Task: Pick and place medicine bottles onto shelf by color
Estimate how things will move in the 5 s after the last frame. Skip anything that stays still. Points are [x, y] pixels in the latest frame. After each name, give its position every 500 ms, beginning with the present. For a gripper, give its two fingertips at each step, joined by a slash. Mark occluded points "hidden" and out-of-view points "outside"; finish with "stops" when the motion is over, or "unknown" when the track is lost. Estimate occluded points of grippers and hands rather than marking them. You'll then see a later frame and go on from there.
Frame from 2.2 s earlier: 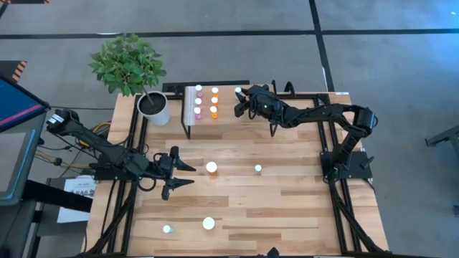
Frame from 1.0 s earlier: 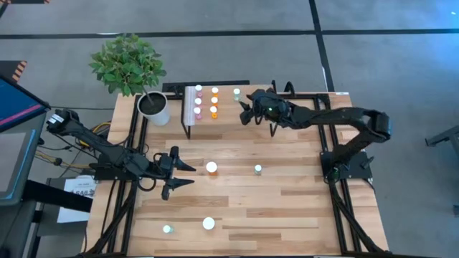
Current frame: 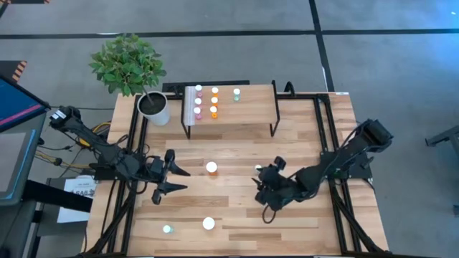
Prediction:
green medicine bottle: [258, 170] [258, 170] [258, 170] [258, 170] [256, 170] [255, 169] [250, 165] [239, 141] [236, 112] [238, 108] [239, 105]
robot's right gripper: [251, 178]/[256, 168] [265, 169]/[270, 162] [257, 175]/[261, 166] [254, 171]/[258, 163] [254, 171]/[259, 164] [255, 170]/[258, 165] [248, 168]/[250, 163] [234, 140]/[237, 135] [234, 110]/[237, 106] [236, 104]/[240, 100] [236, 104]/[240, 100]

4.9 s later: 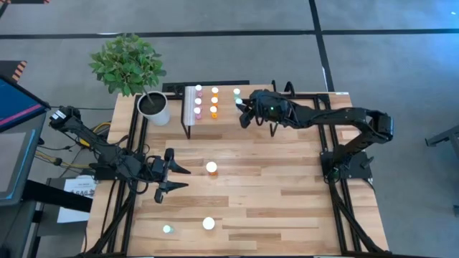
robot's left gripper: [191, 174]/[189, 185] [191, 172]/[189, 183] [191, 173]/[189, 184] [191, 173]/[189, 184] [191, 173]/[189, 184] [184, 188]/[181, 199] [172, 219]/[168, 230] [167, 218]/[163, 231] [168, 217]/[165, 232] [169, 219]/[165, 233] [170, 221]/[167, 233]
robot's right gripper: [236, 104]/[240, 100] [234, 105]/[238, 101] [232, 105]/[235, 101] [233, 105]/[237, 101] [233, 105]/[239, 98] [242, 132]/[247, 122] [239, 180]/[242, 167] [230, 195]/[232, 183] stops

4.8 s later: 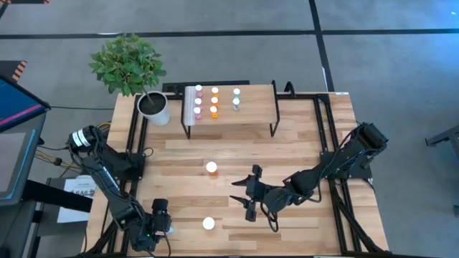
green medicine bottle: [169, 229] [170, 229] [171, 228] [177, 216] [190, 188] [200, 182] [202, 183] [202, 183] [202, 183] [202, 183] [218, 166]
robot's left gripper: [170, 220]/[166, 234] [171, 224]/[168, 233] [172, 225]/[170, 230] [179, 214]/[177, 219] [193, 187]/[191, 192] [202, 180]/[201, 185] [204, 181]/[203, 186] [205, 182]/[204, 187] [206, 178]/[204, 188] [197, 168]/[193, 181] [185, 172]/[180, 186]
robot's right gripper: [230, 197]/[232, 184] [230, 197]/[232, 184] [230, 197]/[232, 184] [230, 201]/[231, 188] [221, 187]/[222, 176] [207, 194]/[207, 183] [201, 194]/[201, 183] [202, 191]/[202, 184] [202, 191]/[202, 185] [202, 189]/[202, 183] [211, 179]/[211, 174]

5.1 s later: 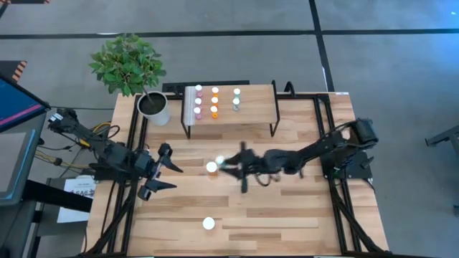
green medicine bottle: [222, 162] [233, 127] [235, 112] [236, 110] [235, 110] [230, 110] [228, 111] stops
robot's right gripper: [218, 170]/[218, 164] [229, 129]/[232, 125] [231, 117]/[234, 114] [232, 115]/[236, 111] [232, 116]/[236, 112] [232, 117]/[237, 112] [229, 121]/[234, 115] [226, 119]/[231, 114] [225, 122]/[232, 115] [220, 120]/[228, 113] [223, 116]/[231, 109]

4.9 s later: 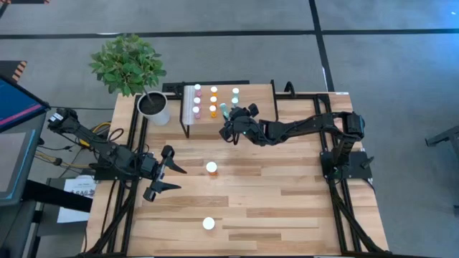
green medicine bottle: [224, 110] [224, 110] [225, 110] [227, 115] [232, 126] [226, 159] [224, 176] [215, 180] [209, 183] stops
robot's left gripper: [186, 174]/[181, 187] [186, 174]/[181, 187] [186, 174]/[181, 187] [186, 174]/[181, 187] [187, 173]/[182, 186] [193, 179]/[188, 193] [205, 177]/[201, 193] [213, 173]/[210, 190] [213, 174]/[209, 191] [215, 178]/[213, 190] [215, 182]/[214, 187]
robot's right gripper: [223, 116]/[232, 109] [222, 117]/[230, 110] [223, 116]/[230, 110] [225, 117]/[228, 114] [233, 132]/[236, 128] [231, 165]/[233, 160] [231, 182]/[230, 176] [218, 188]/[216, 182] stops

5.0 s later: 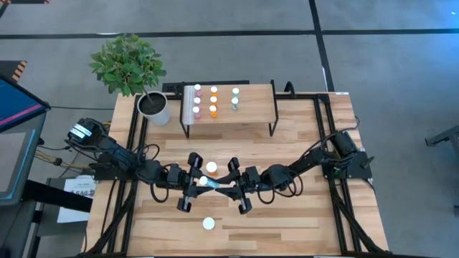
green medicine bottle: [209, 183] [207, 178] [201, 178] [201, 179] [201, 180] [202, 181] [203, 179] stops
robot's left gripper: [215, 182]/[214, 187] [213, 177]/[212, 182] [204, 177]/[204, 182] [204, 181]/[203, 185] [205, 183]/[204, 188] [206, 181]/[205, 186] [209, 178]/[208, 182] stops
robot's right gripper: [216, 189]/[214, 182] [211, 192]/[210, 180] [212, 184]/[213, 172] [204, 187]/[204, 172] [203, 187]/[204, 171] [203, 186]/[204, 170] [203, 186]/[204, 170] [203, 184]/[204, 169] [203, 181]/[204, 172] stops

